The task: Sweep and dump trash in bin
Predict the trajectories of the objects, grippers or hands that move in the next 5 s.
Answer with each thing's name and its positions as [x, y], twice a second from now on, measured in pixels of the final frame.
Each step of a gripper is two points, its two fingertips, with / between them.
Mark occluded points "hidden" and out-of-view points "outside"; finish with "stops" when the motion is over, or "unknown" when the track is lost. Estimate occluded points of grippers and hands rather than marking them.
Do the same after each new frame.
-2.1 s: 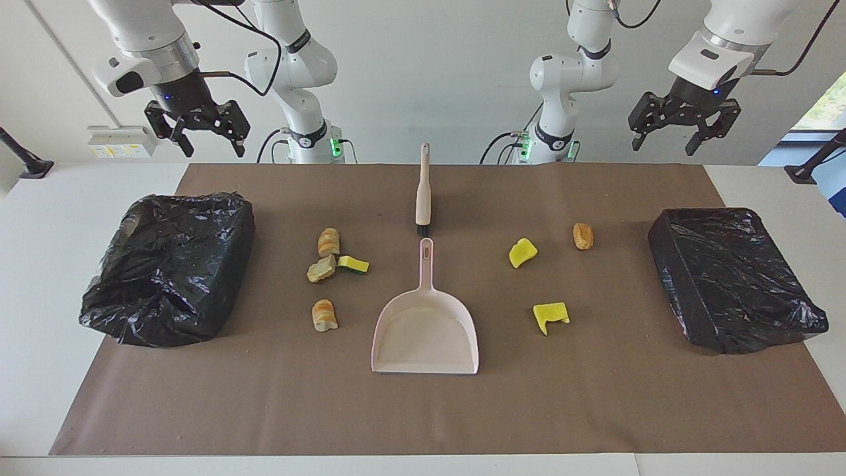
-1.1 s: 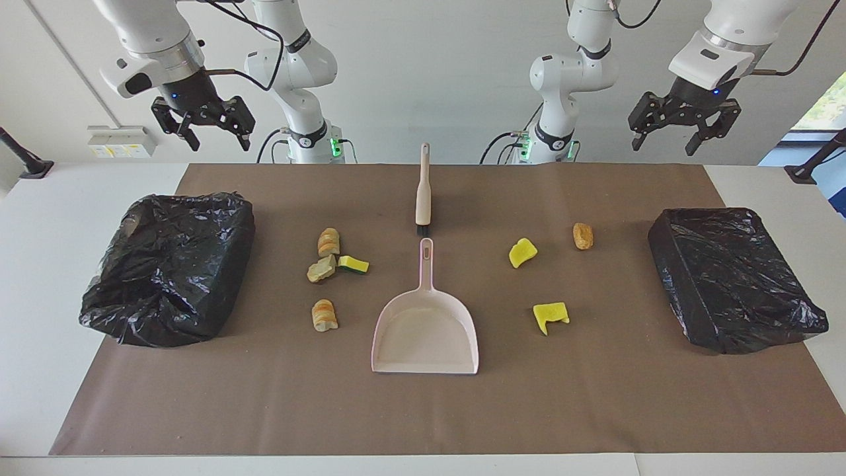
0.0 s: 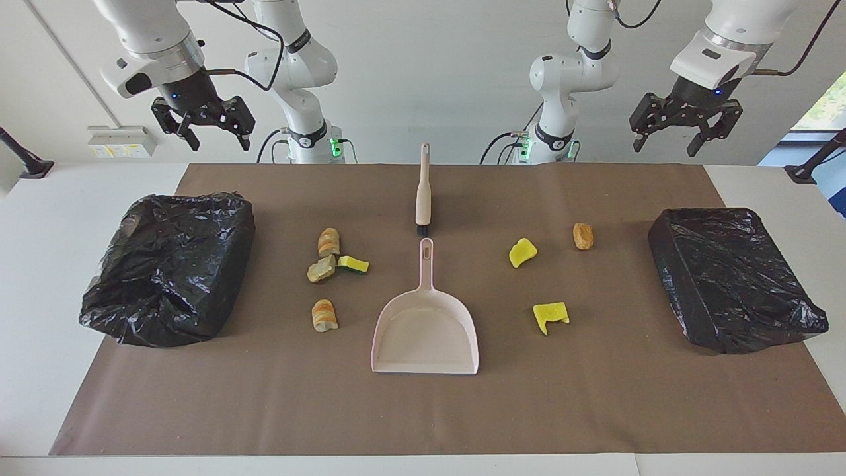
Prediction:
pink dustpan: [424, 325] [424, 325] [424, 325] [424, 325] [424, 325] [424, 325] [425, 325] [426, 325] [422, 327] [403, 327] [394, 310]
robot's left gripper: [639, 150]/[690, 153] [639, 150]/[689, 153] [639, 150]/[690, 154] [613, 149]/[663, 155] [522, 148]/[565, 157] [458, 151]/[494, 158] [432, 155]/[464, 160] [411, 161]/[442, 166] [413, 165]/[440, 169] [422, 170]/[431, 171] [433, 171]/[442, 171]
robot's right gripper: [199, 148]/[246, 148] [199, 148]/[246, 148] [213, 140]/[260, 138] [283, 223]/[327, 221] [372, 270]/[410, 273] [407, 271]/[444, 273] [410, 275]/[436, 275] [410, 276]/[422, 274] [372, 288]/[384, 281] [350, 288]/[359, 279] [342, 284]/[349, 273]

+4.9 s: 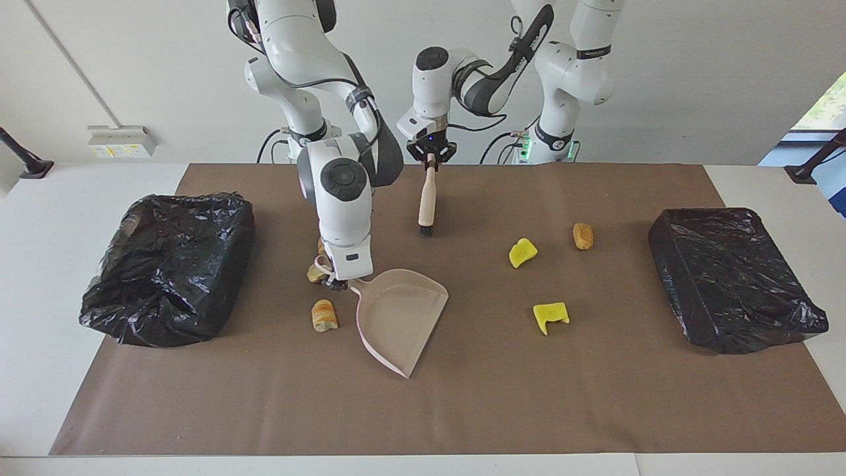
pink dustpan: [395, 313] [393, 301] [418, 275] [434, 268] [451, 267] [452, 267] [452, 267] [452, 267] [451, 266] stops
hand brush with beige handle: [428, 196] [446, 202] [550, 221] [575, 217] [604, 205] [583, 217] [554, 235] [523, 240] [490, 239] [477, 251] [579, 299]
yellow sponge chunk: [522, 253] [522, 253] [522, 253] [522, 253] [522, 253] [522, 253] [502, 250] [499, 242] [476, 245] [446, 249] [442, 245]
small brown bread roll: [583, 235] [583, 235] [583, 235] [583, 235] [583, 235] [578, 239] [527, 260] [498, 258] [471, 260] [453, 266] [452, 262]
robot's left gripper: [427, 170]/[435, 170] [464, 183]/[473, 181] [522, 191]/[530, 187] [555, 186]/[563, 182] [577, 184]/[584, 178] [557, 199]/[563, 194] [519, 221]/[526, 216] [482, 213]/[490, 210] [460, 220]/[469, 219] [497, 240]/[506, 238] [564, 256]/[574, 256]
robot's right gripper: [343, 287]/[351, 276] [342, 274]/[348, 262] [365, 264]/[369, 252] [397, 255]/[400, 244] [403, 257]/[406, 246] [404, 257]/[407, 246] [404, 257]/[406, 246] [403, 256]/[406, 245] stops

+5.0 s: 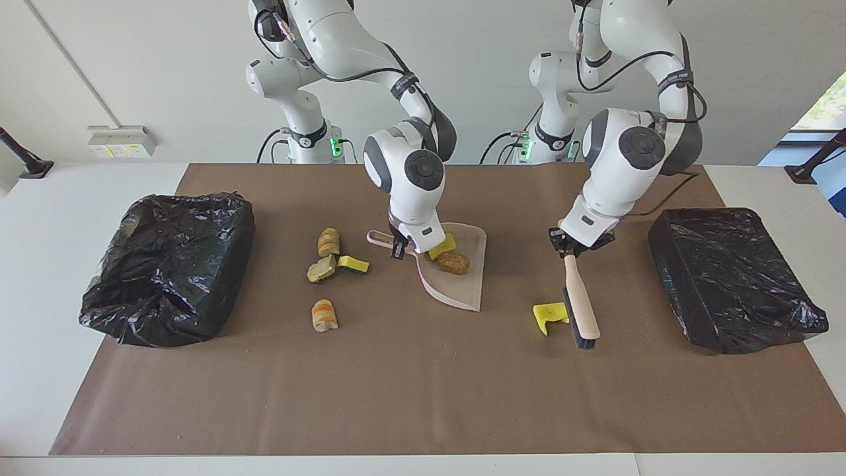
pink dustpan: [446, 263] [446, 263] [446, 263] [446, 263] [444, 261] [442, 259] [348, 262] [259, 259] [160, 238] [146, 232] [135, 227]
hand brush with beige handle: [579, 299] [604, 308] [541, 288] [520, 278] [506, 273] [492, 268] [484, 246] [449, 218] [436, 200] stops
yellow sponge chunk: [442, 245] [442, 245] [442, 245] [442, 245] [440, 243] [438, 241] [348, 239] [266, 239] [161, 216] [169, 212] [176, 212]
L-shaped yellow sponge piece: [550, 315] [550, 315] [510, 303] [489, 292] [472, 286] [455, 280] [350, 288] [254, 290] [159, 263] [170, 255] [190, 256]
small brown bread roll: [452, 262] [452, 262] [452, 262] [452, 262] [450, 260] [448, 258] [352, 260] [263, 260] [164, 235] [170, 232] [206, 239]
robot's left gripper: [564, 256]/[574, 256] [598, 269]/[609, 271] [549, 256]/[558, 260] [514, 238]/[523, 242] [491, 236]/[500, 239] [501, 232]/[510, 234] [480, 216]/[489, 217] [434, 182]/[442, 182] [426, 173]/[435, 173] [422, 176]/[444, 175] [445, 197]/[479, 198]
robot's right gripper: [398, 253]/[401, 242] [397, 253]/[400, 242] [397, 252]/[400, 241] [396, 251]/[399, 240] [394, 248]/[397, 237] [387, 249]/[390, 238] [293, 241]/[301, 229] [173, 230]/[184, 219] [82, 213]/[91, 201] [68, 226]/[71, 213] [64, 227]/[65, 213]

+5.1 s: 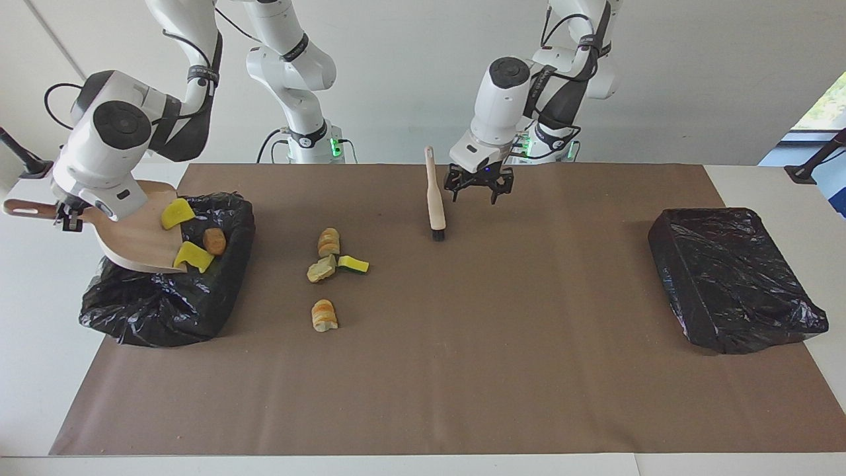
pink dustpan: [133, 226] [132, 216] [131, 196] [155, 191] [227, 221] [315, 278] [400, 322] [436, 328] [443, 327] stops
yellow sponge chunk: [177, 212] [191, 223] [187, 227] [180, 227] hidden [177, 227] stops
L-shaped yellow sponge piece: [193, 257] [191, 253] [189, 250] [180, 253] stops
robot's left gripper: [453, 200]/[488, 202] [550, 184]/[595, 191] [635, 146]/[686, 153] [643, 152]/[694, 160] [643, 144]/[694, 153] [642, 143]/[694, 151] [644, 143]/[696, 151] [644, 143]/[696, 151] [644, 143]/[696, 151] [643, 143]/[694, 151] [625, 157]/[677, 167]
robot's right gripper: [60, 224]/[61, 210] [70, 206]/[72, 191] [48, 156]/[54, 143] [86, 137]/[97, 127] [179, 168]/[195, 162] [301, 228]/[316, 226] [405, 270]/[418, 271] [444, 272]/[457, 273] [415, 257]/[444, 260] [391, 186]/[429, 190] [411, 173]/[444, 172]

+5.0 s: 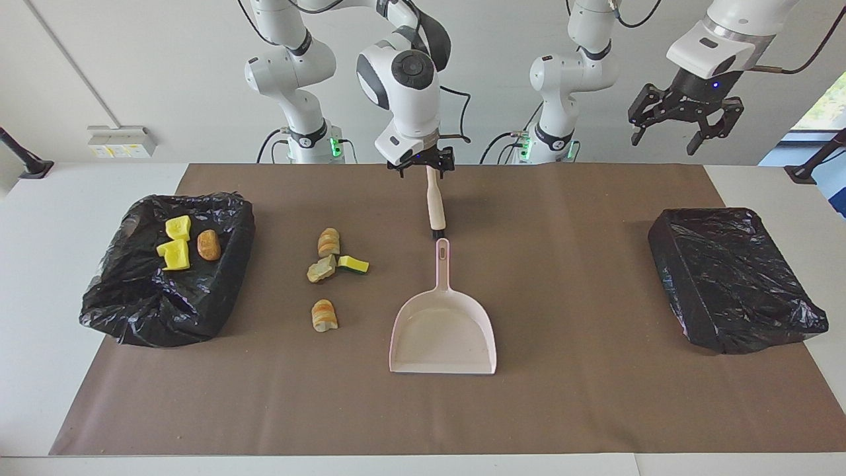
pink dustpan: [443, 327] [443, 327] [443, 327] [443, 327] [442, 327] [440, 328] [442, 321] [450, 296] [451, 274] stops
hand brush with beige handle: [435, 198] [435, 198] [435, 198] [430, 196] [403, 201] [354, 215] [317, 229] [303, 235] [339, 232] [387, 229] [418, 229]
striped croissant piece: [328, 242] [328, 242] [328, 242] [328, 242] [328, 242] [328, 242] [328, 242] [331, 242] [358, 238] [395, 234] [414, 236]
pale bread chunk: [321, 268] [321, 268] [321, 268] [321, 268] [321, 268] [321, 268] [321, 268] [326, 267] [359, 261] [412, 255] [453, 255]
yellow and green sponge piece: [353, 264] [353, 264] [353, 264] [353, 264] [353, 264] [353, 264] [353, 264] [356, 265] [378, 267] [413, 275] [438, 285]
robot's left gripper: [625, 157]/[677, 167] [538, 225]/[584, 240] [455, 255]/[493, 270] [434, 261]/[470, 273] [428, 272]/[460, 279] [440, 279]/[452, 282] [471, 266]/[482, 272] [496, 260]/[502, 271] [494, 251]/[498, 261] stops
robot's right gripper: [411, 173]/[444, 172] [417, 170]/[447, 169] [422, 171]/[439, 170] [425, 167]/[433, 167] [396, 164]/[405, 164] [357, 180]/[366, 181] [304, 196]/[314, 197] [298, 198]/[307, 198] [330, 200]/[339, 199] [388, 198]/[396, 197] [417, 196]/[426, 194]

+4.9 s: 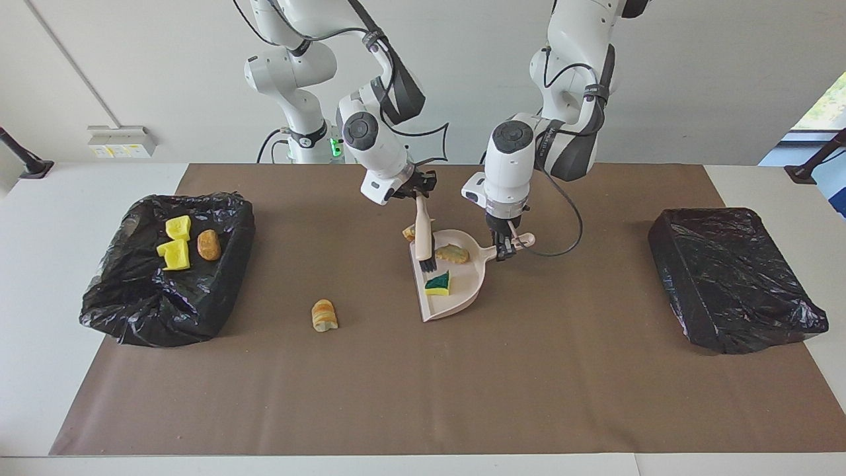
pink dustpan: [451, 270] [455, 272] [463, 271] [464, 258] [455, 242] [452, 241] [452, 245] [474, 255] [558, 251] [685, 239] [733, 233]
hand brush with beige handle: [423, 229] [389, 227] [325, 271] [301, 297] [368, 267] [407, 239] [403, 238] [381, 212] [397, 203] [414, 202] [412, 202]
striped croissant piece: [414, 234] [414, 246] [394, 251] [394, 251] [394, 251] [419, 226] [432, 226] [451, 235] [528, 231] [642, 218] [689, 214]
pale bread chunk: [452, 254] [457, 262] [464, 260] [464, 246] [456, 231] [453, 230] [456, 233] [477, 240] [555, 237] [675, 223] [724, 216]
yellow and green sponge piece: [438, 284] [442, 287] [449, 286] [451, 271] [442, 257] [467, 249] [467, 257] [489, 267] [573, 263] [704, 245] [757, 240]
striped croissant piece: [324, 315] [324, 315] [324, 315] [325, 315] [386, 283] [434, 254] [442, 257] [462, 267] [544, 264] [673, 251] [724, 246]
robot's left gripper: [497, 250]/[500, 260] [501, 253]/[504, 263] [509, 250]/[513, 260] [509, 238]/[512, 248] [499, 224]/[502, 234] [497, 223]/[501, 232] [496, 226]/[499, 235] [514, 236]/[519, 245] [618, 227]/[626, 237] [736, 206]/[748, 215] [814, 193]/[828, 202]
robot's right gripper: [417, 198]/[426, 196] [376, 194]/[386, 192] [313, 237]/[324, 235] [288, 261]/[298, 259] [349, 236]/[358, 232] [394, 207]/[402, 204] [395, 206]/[404, 204] [382, 179]/[392, 179] [397, 171]/[406, 172] [411, 173]/[419, 173] [409, 172]/[417, 173]

